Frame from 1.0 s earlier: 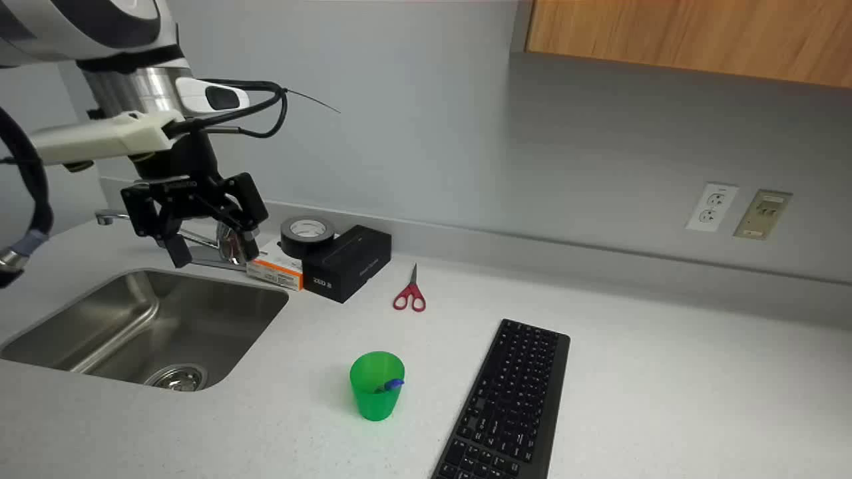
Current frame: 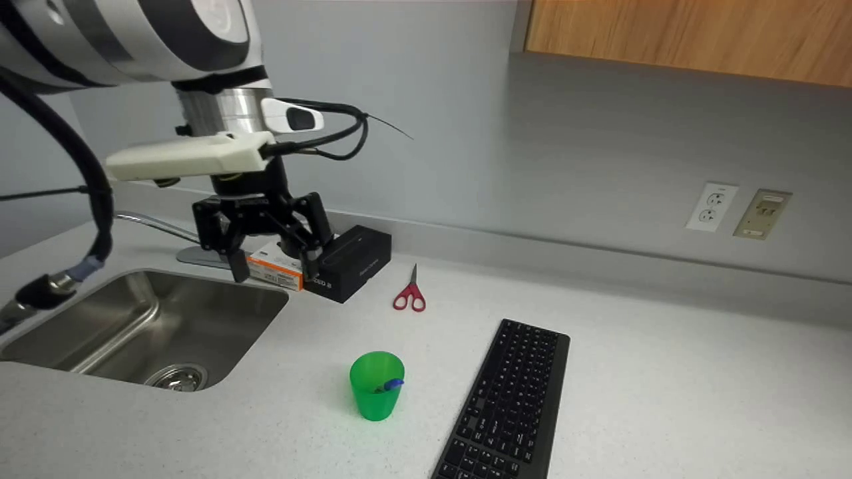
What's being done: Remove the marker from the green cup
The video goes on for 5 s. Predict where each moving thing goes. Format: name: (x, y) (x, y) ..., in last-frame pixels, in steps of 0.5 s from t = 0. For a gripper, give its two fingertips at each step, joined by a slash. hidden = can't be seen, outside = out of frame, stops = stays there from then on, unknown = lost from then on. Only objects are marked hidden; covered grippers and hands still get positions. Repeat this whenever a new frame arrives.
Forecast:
gripper: (312, 275)/(248, 278) (423, 307)/(356, 318) (428, 308)/(361, 320) (440, 321)/(370, 334) (463, 357)/(389, 359) (460, 363)/(387, 366) (443, 378)/(372, 380) (430, 386)/(360, 389) (420, 387)/(353, 385) (424, 385)/(359, 382) (408, 396)/(373, 394)

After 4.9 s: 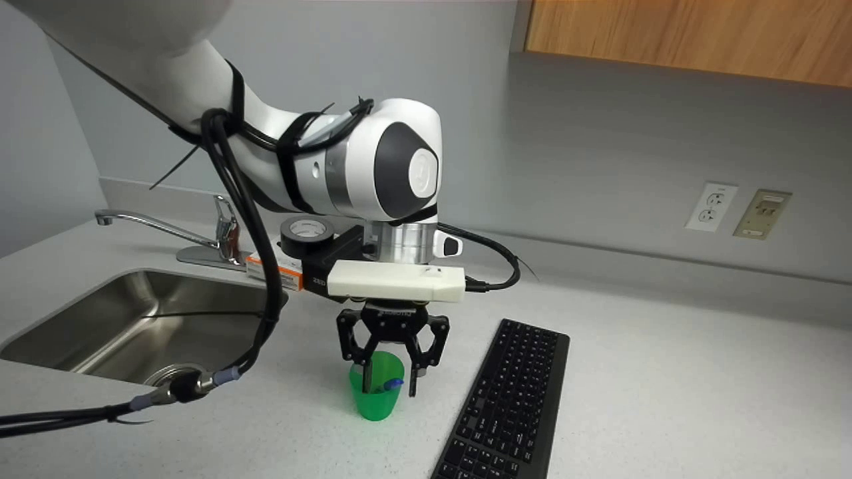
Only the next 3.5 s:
blue-capped marker: (386, 387) (387, 379) (387, 371) (356, 332) (328, 329) (340, 349) (335, 354) (329, 358)
green plastic cup: (377, 385) (385, 383) (394, 382) stops
gripper: (413, 393)/(369, 391) (396, 396)/(384, 396) (395, 381)/(383, 381) (364, 341)/(351, 342) (337, 337)/(326, 340) (347, 359)/(337, 361) (360, 354)/(325, 362) (367, 346)/(314, 359)

